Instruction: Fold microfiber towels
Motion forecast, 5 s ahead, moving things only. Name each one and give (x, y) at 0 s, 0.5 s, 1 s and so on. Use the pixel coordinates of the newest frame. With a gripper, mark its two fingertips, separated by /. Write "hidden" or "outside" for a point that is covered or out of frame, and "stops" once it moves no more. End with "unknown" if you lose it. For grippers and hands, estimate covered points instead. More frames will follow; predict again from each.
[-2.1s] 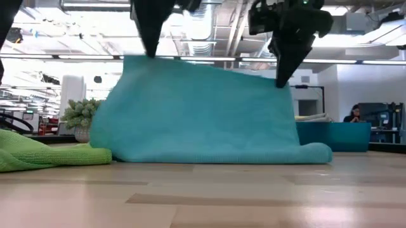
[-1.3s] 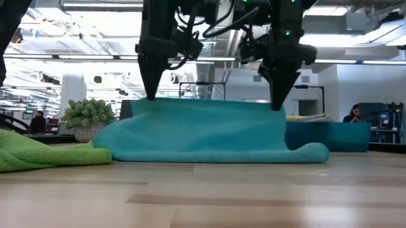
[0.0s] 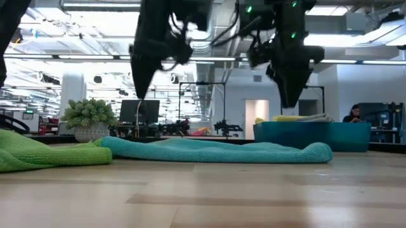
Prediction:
teal microfiber towel: (214, 151) (214, 151) (214, 151) (214, 151) (213, 151) (206, 151) (205, 146) (197, 139) (183, 137) (175, 137) (168, 136)
robot's left gripper: (138, 99)/(138, 101) (117, 57)/(120, 56) (98, 48)/(100, 45) (100, 47)/(102, 45) (100, 47)/(102, 45) (100, 47)/(103, 45) (100, 47)/(103, 45) (103, 47)/(106, 45) (102, 47)/(105, 45) (97, 47)/(99, 46) (94, 47)/(96, 46)
robot's right gripper: (290, 109)/(284, 109) (316, 69)/(297, 74) (335, 126)/(303, 113) (321, 169)/(295, 149) (309, 162)/(290, 146) (301, 160)/(299, 159) (285, 125)/(284, 125) (237, 93)/(236, 93) (201, 80)/(200, 79) (163, 101)/(162, 101) (142, 108)/(141, 107)

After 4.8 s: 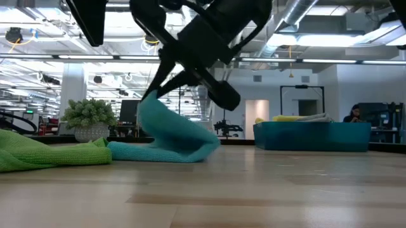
teal microfiber towel: (170, 136) (166, 136) (163, 140) (161, 145) (161, 145) (161, 145) (161, 145) (161, 145) (161, 146) (165, 145) (187, 135)
robot's left gripper: (95, 47)/(98, 46) (93, 47)/(95, 47) (94, 47)/(95, 46) (82, 41)/(84, 40) (67, 21)/(73, 16) (72, 23)/(79, 18) (73, 23)/(81, 18) (71, 22)/(80, 18) (71, 22)/(80, 18) (69, 22)/(77, 17) (68, 22)/(76, 17)
robot's right gripper: (144, 102)/(144, 101) (138, 104)/(132, 98) (136, 103)/(119, 83) (185, 65)/(173, 56) (220, 39)/(216, 52) (203, 94)/(208, 105) (192, 119)/(199, 130) (187, 140)/(195, 151) (185, 146)/(188, 150) (186, 139)/(186, 139) (194, 111)/(194, 111)

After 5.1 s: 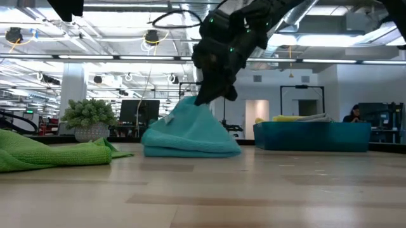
teal microfiber towel: (190, 132) (200, 110) (219, 87) (256, 69) (283, 66) (282, 62) (272, 56) (278, 65) (272, 81) (280, 99) (292, 108)
robot's left gripper: (68, 22)/(76, 17) (69, 22)/(77, 16) (71, 21)/(79, 16) (72, 21)/(79, 15) (72, 21)/(79, 15) (73, 21)/(80, 16) (81, 26)/(89, 21) (81, 25)/(89, 20) (81, 25)/(88, 20) (81, 25)/(89, 19) (76, 23)/(84, 17)
robot's right gripper: (196, 106)/(196, 106) (203, 75)/(204, 75) (217, 48)/(217, 48) (256, 29)/(256, 29) (284, 34)/(284, 34) (289, 25)/(289, 25) (271, 20)/(271, 20) (275, 32)/(275, 32) (267, 49)/(268, 49) (275, 66)/(275, 66) (303, 81)/(304, 81)

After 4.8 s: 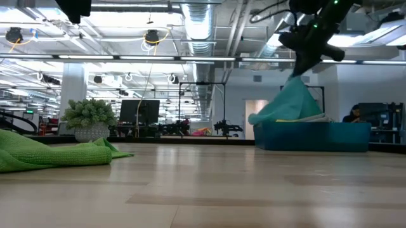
teal microfiber towel: (290, 107) (296, 110) (299, 113) (301, 115) (302, 115) (304, 116) stops
robot's left gripper: (76, 23)/(84, 17) (76, 23)/(84, 17) (76, 23)/(83, 17) (76, 23)/(83, 17) (76, 23)/(83, 17) (76, 23)/(83, 17) (69, 22)/(76, 15) (69, 22)/(76, 15) (71, 23)/(78, 16) (102, 24)/(110, 17) (106, 24)/(114, 17)
robot's right gripper: (292, 75)/(292, 76) (311, 83)/(311, 83) (307, 84)/(315, 83) (279, 71)/(288, 73) (277, 103)/(284, 106) (288, 126)/(294, 124) (283, 103)/(289, 102) (302, 98)/(296, 96) (297, 115)/(290, 110) (299, 133)/(291, 127) (293, 129)/(291, 127)

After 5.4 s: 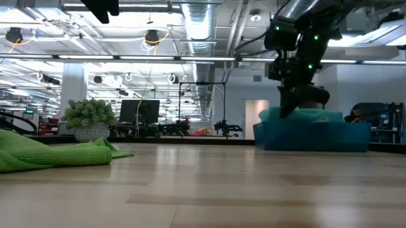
green microfiber towel: (46, 153) (46, 153) (46, 153) (46, 153) (46, 153) (46, 153) (46, 153) (46, 153) (46, 153) (46, 153) (60, 143)
robot's left gripper: (106, 24)/(114, 17) (104, 24)/(111, 17) (104, 24)/(111, 17) (103, 24)/(110, 17) (39, 6)/outside outside outside outside outside outside outside
robot's right gripper: (281, 117)/(281, 117) (283, 125)/(280, 123) (282, 117)/(275, 109) (270, 83)/(266, 79) (271, 15)/(268, 24) (223, 0)/(219, 16) (149, 70)/(149, 79) (113, 131)/(115, 131) (111, 151)/(113, 149) (111, 151)/(111, 150) (124, 130)/(124, 131)

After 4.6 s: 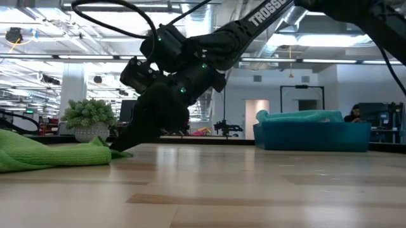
green microfiber towel: (46, 153) (63, 141) (98, 125) (125, 118) (152, 111) (187, 87) (171, 72) (176, 73) stops
robot's left gripper: outside outside outside (135, 12)/(140, 11) (132, 19)/(135, 15) (151, 13)/(158, 11) (173, 16)/(181, 16) (168, 17)/(176, 18) (170, 27)/(179, 29) (165, 19)/(173, 22) (161, 29)/(170, 32)
robot's right gripper: (110, 151)/(109, 151) (131, 114)/(131, 114) (164, 39)/(164, 39) (174, 23)/(174, 23) (186, 15)/(186, 15) outside outside stops

